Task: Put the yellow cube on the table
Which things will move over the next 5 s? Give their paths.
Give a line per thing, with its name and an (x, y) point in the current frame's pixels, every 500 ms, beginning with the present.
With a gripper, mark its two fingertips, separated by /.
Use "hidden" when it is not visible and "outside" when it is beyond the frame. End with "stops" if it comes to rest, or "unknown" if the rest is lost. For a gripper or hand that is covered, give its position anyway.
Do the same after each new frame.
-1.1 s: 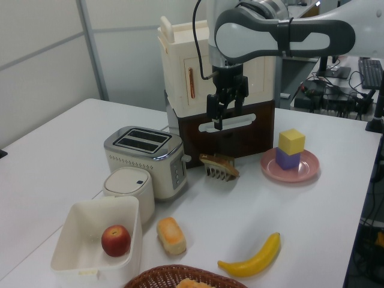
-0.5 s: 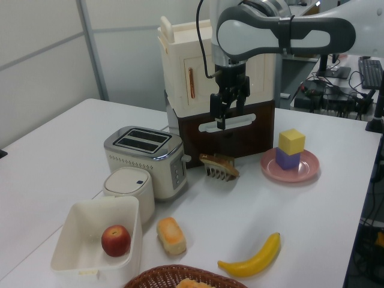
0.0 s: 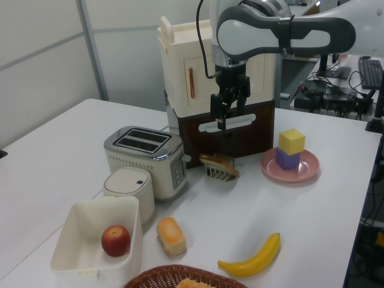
yellow cube: (292, 142) (292, 142) (292, 142) (292, 142) (292, 142) (292, 142) (292, 142) (291, 142) (288, 140) (270, 139) (235, 149)
gripper: (240, 115)/(223, 129) (245, 122)/(227, 135) (279, 109)/(256, 118) (295, 105)/(271, 113) (299, 117)/(277, 124) (304, 124)/(282, 132) (303, 129)/(281, 138) (301, 135)/(280, 144) (296, 140)/(283, 145) (282, 129)/(269, 135) (234, 148)/(221, 155)

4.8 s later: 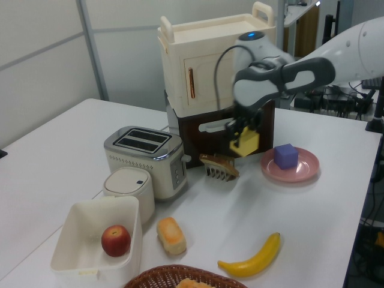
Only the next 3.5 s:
yellow cube: (244, 142) (216, 164) (217, 172) (218, 187) stops
gripper: (251, 138)/(239, 145) (220, 161)/(208, 169) (221, 165)/(207, 175) (225, 160)/(205, 173) (230, 123)/(209, 139) (239, 116)/(218, 130) stops

